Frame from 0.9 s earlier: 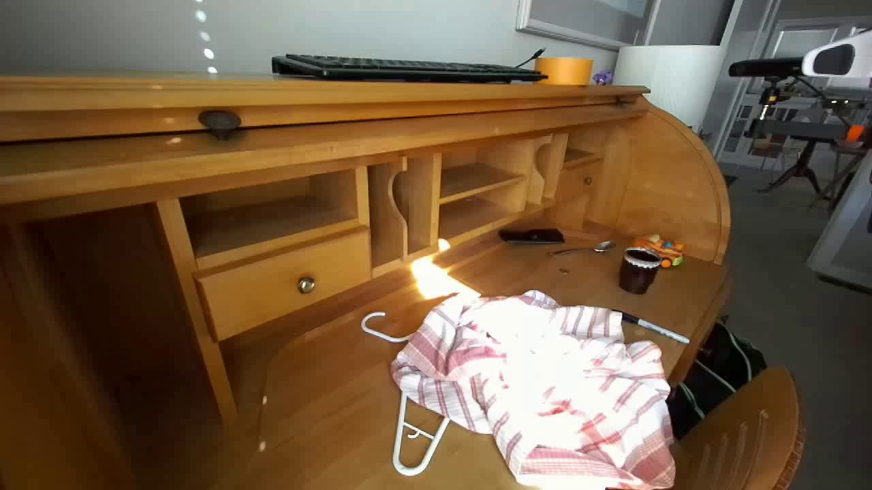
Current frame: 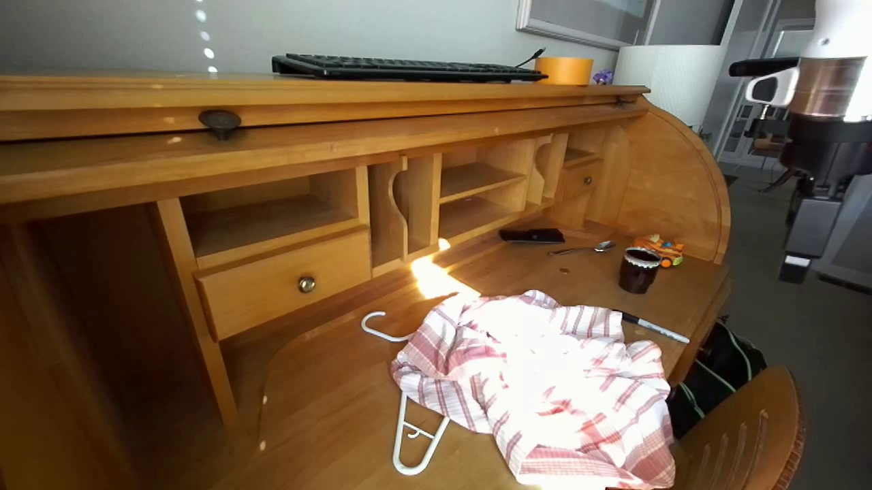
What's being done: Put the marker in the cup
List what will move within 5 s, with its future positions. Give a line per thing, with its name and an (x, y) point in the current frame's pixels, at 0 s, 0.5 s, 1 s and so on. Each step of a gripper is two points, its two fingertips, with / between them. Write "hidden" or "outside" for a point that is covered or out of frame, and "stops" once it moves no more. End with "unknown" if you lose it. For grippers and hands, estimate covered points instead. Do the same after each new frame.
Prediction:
gray marker with black cap: (651, 327) (651, 327) (651, 327) (651, 327) (651, 327) (651, 327) (651, 327) (649, 322) (646, 307) (646, 272) (647, 237)
black robot gripper: (790, 282)/(794, 263) (703, 288)/(717, 269) (668, 297)/(684, 277) (664, 301)/(680, 280) (657, 309)/(672, 289) (639, 325)/(655, 303) (629, 326)/(641, 311) (624, 319)/(630, 311) (623, 300)/(626, 294) (628, 260)/(632, 255) (634, 220)/(638, 216)

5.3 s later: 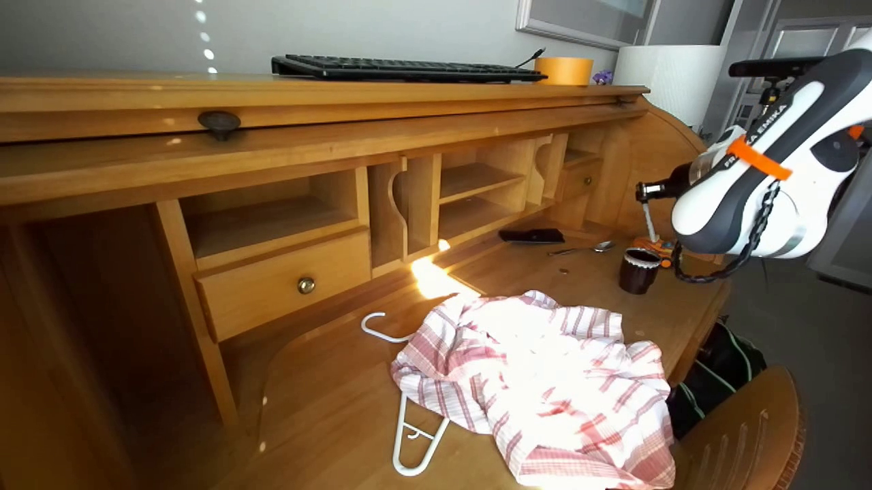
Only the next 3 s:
gray marker with black cap: (647, 214) (644, 230) (641, 247) (639, 260) stops
black robot gripper: (638, 193)/(642, 189) (632, 203)/(640, 198) (626, 213)/(638, 207) (625, 220)/(640, 213) (643, 218)/(657, 208) (661, 215)/(675, 203) (672, 214)/(685, 200)

